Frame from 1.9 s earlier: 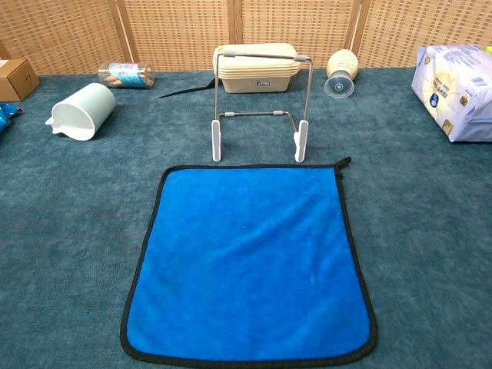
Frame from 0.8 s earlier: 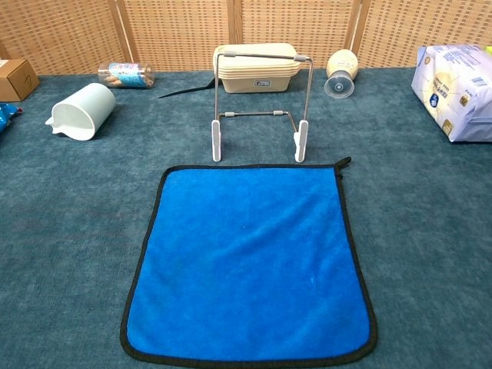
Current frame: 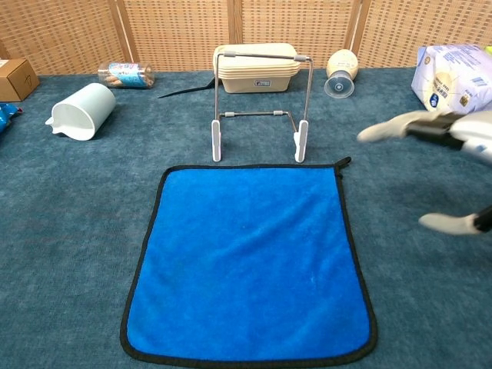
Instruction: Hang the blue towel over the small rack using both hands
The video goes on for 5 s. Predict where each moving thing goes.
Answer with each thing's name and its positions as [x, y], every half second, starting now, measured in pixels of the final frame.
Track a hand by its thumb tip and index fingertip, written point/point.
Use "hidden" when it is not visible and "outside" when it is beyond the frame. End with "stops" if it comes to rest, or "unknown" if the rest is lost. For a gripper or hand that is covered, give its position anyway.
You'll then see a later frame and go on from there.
blue towel with black trim: [249, 263] [249, 263] [249, 263] [249, 263] [249, 263] [249, 263] [248, 263] [245, 263] [240, 262] [235, 262] [233, 261]
right robot hand: [421, 220]/[358, 138] [377, 242]/[313, 170] [364, 246]/[300, 175] [351, 248]/[285, 175] [347, 247]/[282, 175] [356, 244]/[290, 174] [345, 246]/[277, 176] [328, 243]/[260, 176] [308, 232]/[257, 191] [297, 220]/[272, 214] [298, 214]/[282, 221]

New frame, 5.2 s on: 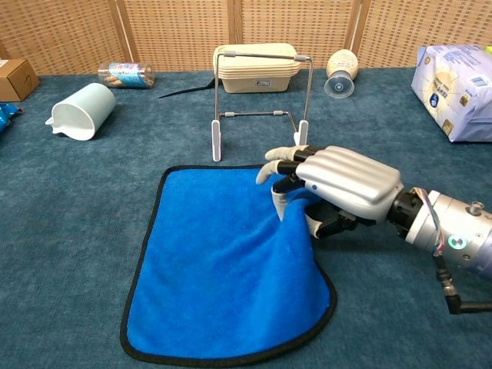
blue towel with black trim: [232, 261] [232, 261] [233, 260] [234, 258] [234, 258] [234, 258] [234, 258] [234, 258] [234, 258] [237, 256] [241, 254]
left robot hand: outside outside outside [63, 221]/[93, 179] [103, 238]/[136, 202] [126, 249]/[163, 214] [139, 251]/[176, 216] [142, 251]/[180, 215] [141, 252]/[185, 214] [153, 250]/[206, 202] [166, 244]/[216, 201]
right robot hand: [300, 214]/[283, 221] [304, 215]/[286, 223] [309, 212]/[289, 219] [312, 207]/[289, 213] [312, 207]/[289, 213] [313, 206]/[290, 212] [314, 205]/[291, 211] [314, 205]/[291, 210] [314, 204]/[291, 209] [317, 202]/[292, 207] [319, 201]/[295, 206]

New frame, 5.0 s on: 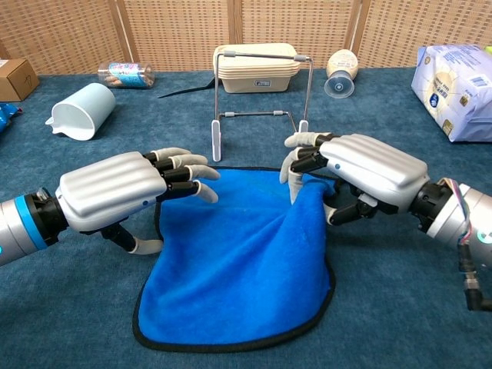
blue towel with black trim: [241, 254] [245, 251] [249, 248] [251, 245] [249, 242] [241, 220] [235, 161] [228, 82] [228, 30] [241, 8] [244, 18]
left robot hand: [165, 245]/[216, 201] [179, 232]/[220, 206] [189, 224]/[221, 212] [191, 219]/[203, 224] [181, 208]/[191, 213] [163, 177]/[176, 182] [149, 112]/[164, 115] [141, 28]/[158, 28] outside outside outside
right robot hand: [319, 201]/[294, 206] [322, 199]/[297, 204] [325, 196]/[300, 199] [327, 192]/[301, 196] [325, 192]/[300, 195] [319, 169]/[293, 169] [318, 106]/[292, 101] [315, 29]/[288, 22] outside outside outside

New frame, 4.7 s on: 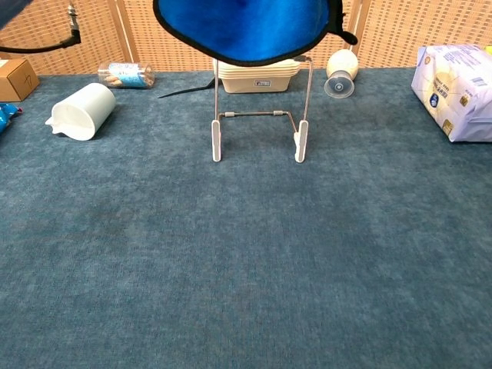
blue towel with black trim: [244, 5] [244, 29] [245, 43] [246, 54] [245, 59] [244, 60] [244, 61] [245, 62] [248, 63] [260, 64] [265, 64]
left robot hand: outside outside outside [180, 14]/[184, 5] [175, 21]/[178, 11] [172, 21]/[175, 12] [167, 21]/[170, 12] [162, 26]/[165, 17] [163, 31]/[165, 22] [174, 36]/[176, 27] [178, 35]/[180, 27]
right robot hand: outside outside outside [306, 4]/[294, 0] [306, 11]/[296, 0] [310, 16]/[299, 3] [319, 21]/[305, 9] [325, 26]/[311, 13] [330, 29]/[316, 16] [342, 28]/[328, 15] [347, 28]/[332, 17]

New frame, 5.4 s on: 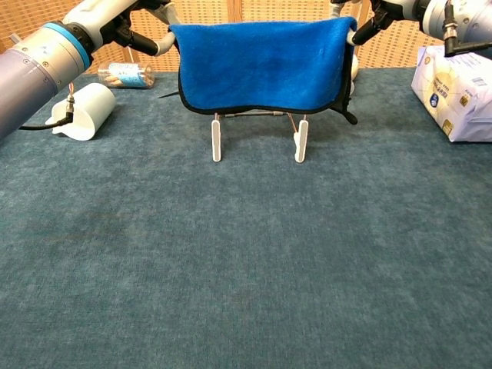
blue towel with black trim: [265, 65] [269, 65] [274, 65] [280, 65] [284, 66] [287, 68] [287, 69] [288, 68] [280, 65] [276, 66] [274, 67]
left robot hand: [176, 35]/[178, 27] [178, 34]/[180, 26] [184, 34]/[186, 26] [190, 36]/[192, 27] [194, 37]/[196, 29] [197, 38]/[199, 30] [197, 39]/[199, 31] [198, 38]/[200, 30] [188, 33]/[190, 25] [184, 33]/[185, 26] [182, 33]/[183, 25]
right robot hand: [347, 31]/[334, 19] [352, 31]/[338, 19] [358, 29]/[344, 17] [363, 29]/[350, 17] [366, 30]/[353, 17] [369, 31]/[355, 19] [369, 32]/[356, 20] [372, 31]/[358, 18] [365, 30]/[352, 18] [362, 33]/[349, 20] [361, 34]/[349, 21]

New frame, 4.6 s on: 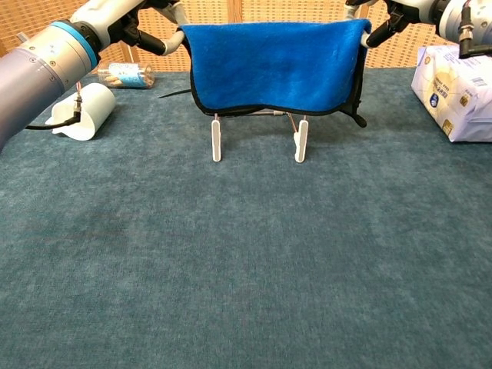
blue towel with black trim: [275, 67] [274, 66] [273, 66] [273, 65] [272, 65] [276, 67] [275, 66] [263, 80] [258, 87] [258, 90] [258, 92]
left robot hand: [184, 34]/[184, 26] [181, 32]/[182, 25] [179, 31]/[180, 24] [178, 31]/[179, 23] [177, 30]/[178, 23] [182, 32]/[182, 25] [180, 32]/[180, 24] [175, 38]/[176, 30] [175, 41]/[185, 25] [178, 48]/[179, 12] [178, 52]/[169, 0]
right robot hand: [361, 34]/[348, 21] [361, 34]/[349, 21] [361, 34]/[349, 21] [361, 33]/[349, 21] [361, 33]/[348, 21] [364, 34]/[351, 21] [363, 34]/[350, 22] [356, 41]/[340, 32] [354, 43]/[332, 14] [354, 47]/[331, 4] [355, 49]/[333, 0]

